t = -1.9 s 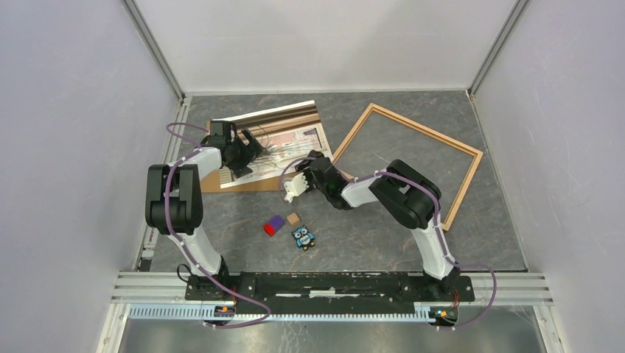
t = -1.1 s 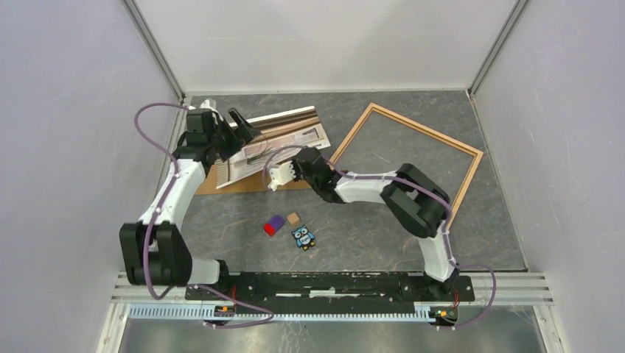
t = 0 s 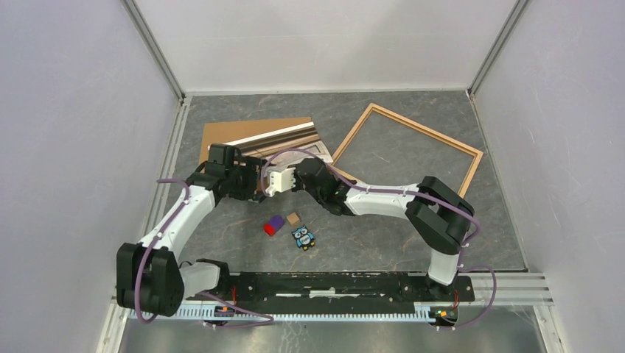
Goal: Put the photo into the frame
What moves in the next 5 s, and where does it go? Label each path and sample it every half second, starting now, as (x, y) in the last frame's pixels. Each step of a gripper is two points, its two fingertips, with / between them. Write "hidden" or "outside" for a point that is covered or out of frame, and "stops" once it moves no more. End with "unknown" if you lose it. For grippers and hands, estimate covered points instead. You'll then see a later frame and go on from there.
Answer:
photo print with white back: (272, 158) (272, 157) (269, 159) (277, 169) (281, 176) (284, 177) (287, 178) (291, 179) (309, 154) (361, 151) (386, 157)
robot's left gripper: (272, 190)/(274, 165) (268, 177)/(268, 172) (259, 174)/(259, 174) (258, 174)/(258, 174) (258, 171)/(258, 171) (258, 163)/(258, 163) (260, 161)/(260, 161) (258, 163)/(261, 151) (228, 127)/(244, 103) (250, 129)/(269, 114) (273, 165)/(296, 161)
robot's right gripper: (305, 159)/(305, 159) (304, 164)/(304, 164) (312, 183)/(318, 155) (334, 210)/(342, 182) (326, 208)/(333, 182) (320, 198)/(326, 180) (310, 193)/(315, 184) (321, 184)/(321, 184) (351, 152)/(351, 152) (410, 158)/(410, 158) (436, 166)/(436, 166)

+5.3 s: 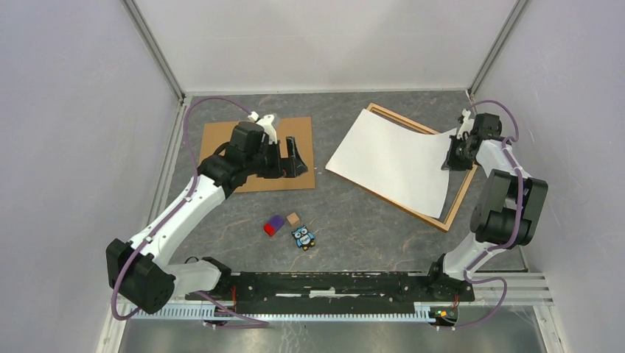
robot's left gripper: (282, 169)/(306, 168) (285, 171)/(309, 171) (285, 171)/(309, 171) (285, 171)/(310, 171) (285, 171)/(310, 171) (284, 171)/(309, 171) (277, 177)/(302, 176) (259, 208)/(276, 190) (262, 204)/(275, 184) (262, 197)/(272, 176) (263, 194)/(273, 173)
robot's right gripper: (443, 168)/(443, 168) (447, 166)/(447, 166) (448, 167)/(448, 167) (449, 167)/(449, 167) (444, 167)/(453, 169) (461, 160)/(486, 165) (339, 159)/(361, 153) (310, 143)/(330, 140) (298, 121)/(318, 121) (293, 115)/(311, 115) (292, 124)/(308, 122)

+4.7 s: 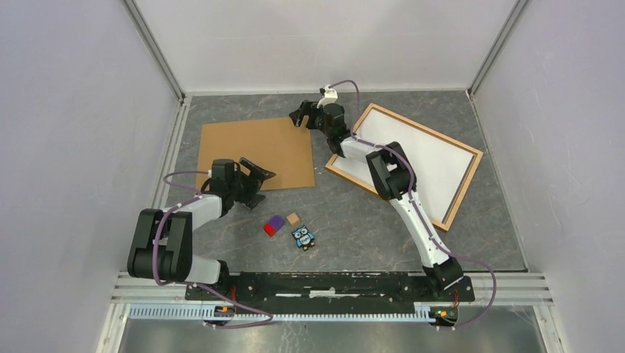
brown backing board: (256, 155) (250, 158) (245, 160) (241, 162) (241, 162) (241, 162) (241, 162) (242, 161) (243, 157) stops
robot's left gripper: (263, 195)/(273, 174) (261, 196)/(271, 175) (245, 208)/(258, 186) (243, 208)/(257, 189) (253, 210)/(268, 192) (251, 212)/(267, 193) (253, 216)/(264, 194) (252, 212)/(261, 189) (259, 195)/(265, 173) (257, 176)/(261, 156) (256, 196)/(262, 173)
robot's right gripper: (291, 115)/(309, 114) (294, 141)/(309, 140) (287, 178)/(300, 176) (291, 186)/(310, 179) (302, 152)/(325, 144) (287, 124)/(308, 119) (281, 130)/(299, 125) (286, 127)/(302, 123) (287, 136)/(300, 131) (283, 144)/(294, 139) (283, 134)/(300, 125)

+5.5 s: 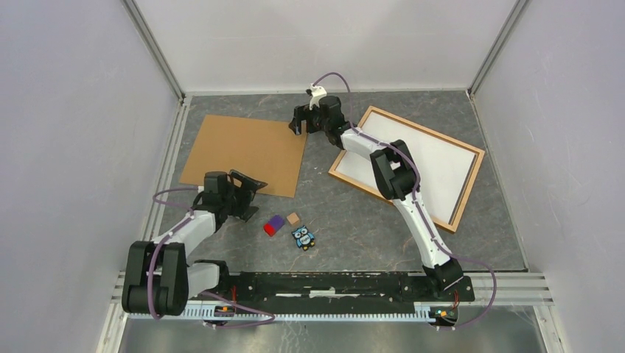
robot's left gripper: (257, 206)/(265, 184) (263, 196)/(269, 174) (263, 189)/(269, 167) (263, 186)/(269, 164) (256, 198)/(266, 176) (251, 202)/(262, 179) (259, 196)/(270, 173) (260, 195)/(272, 172) (254, 205)/(267, 183) (258, 198)/(270, 176) (265, 196)/(277, 174)
robot's right gripper: (290, 126)/(308, 120) (292, 134)/(307, 127) (289, 143)/(301, 138) (290, 142)/(306, 134) (290, 126)/(307, 118) (295, 135)/(310, 124) (291, 145)/(304, 133) (297, 135)/(315, 125) (299, 130)/(316, 119) (297, 139)/(310, 131) (300, 141)/(312, 137)

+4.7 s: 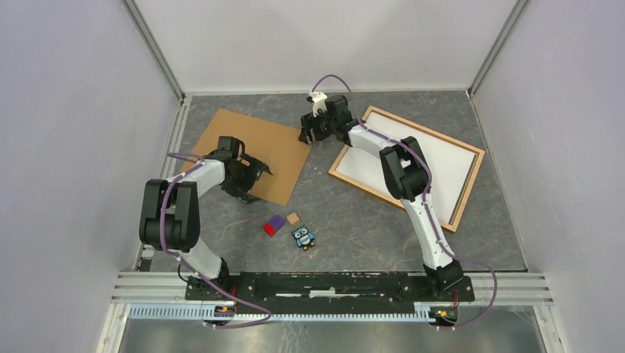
brown backing board: (249, 156) (250, 155) (251, 155) (252, 154) (253, 154) (253, 154) (253, 153) (257, 153) (273, 158) (293, 164) (297, 166)
robot's left gripper: (260, 198)/(271, 175) (271, 192)/(283, 169) (253, 175)/(267, 154) (206, 135)/(223, 117) (195, 133)/(209, 115) (200, 141)/(211, 122) (202, 143)/(212, 124) (204, 146)/(214, 126) (221, 150)/(232, 130) (239, 154)/(252, 134) (243, 149)/(258, 130)
robot's right gripper: (299, 140)/(312, 132) (293, 149)/(303, 145) (302, 149)/(318, 148) (303, 158)/(322, 158) (307, 157)/(327, 159) (300, 158)/(320, 164) (293, 150)/(310, 161) (296, 145)/(312, 157) (314, 148)/(330, 160) (335, 161)/(356, 168) (350, 173)/(376, 164)

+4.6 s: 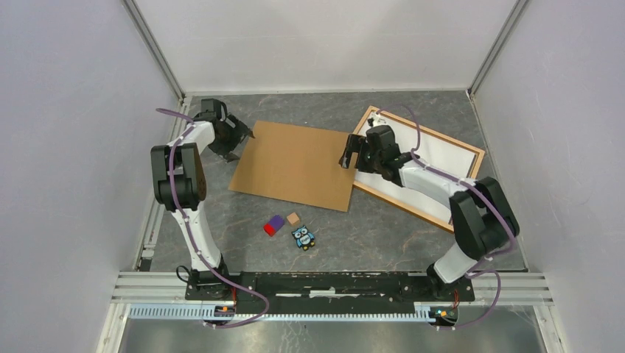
brown backing board: (297, 166) (297, 166) (298, 167) (298, 167) (296, 165) (294, 158) (293, 150) (290, 146) (283, 142) (271, 140) (261, 137)
robot's left gripper: (240, 157)/(254, 138) (248, 144)/(264, 125) (278, 144)/(297, 132) (278, 145)/(298, 133) (268, 143)/(290, 133) (250, 151)/(272, 138) (270, 197)/(281, 175) (282, 183)/(286, 171) (281, 157)/(281, 157) (254, 146)/(254, 146) (250, 146)/(250, 146)
robot's right gripper: (341, 161)/(365, 165) (348, 194)/(371, 178) (347, 219)/(355, 194) (341, 214)/(342, 196) (334, 202)/(333, 194) (330, 184)/(330, 184) (327, 182)/(327, 182) (323, 181)/(323, 181) (317, 182)/(323, 170) (321, 188)/(338, 160) (328, 181)/(343, 153)

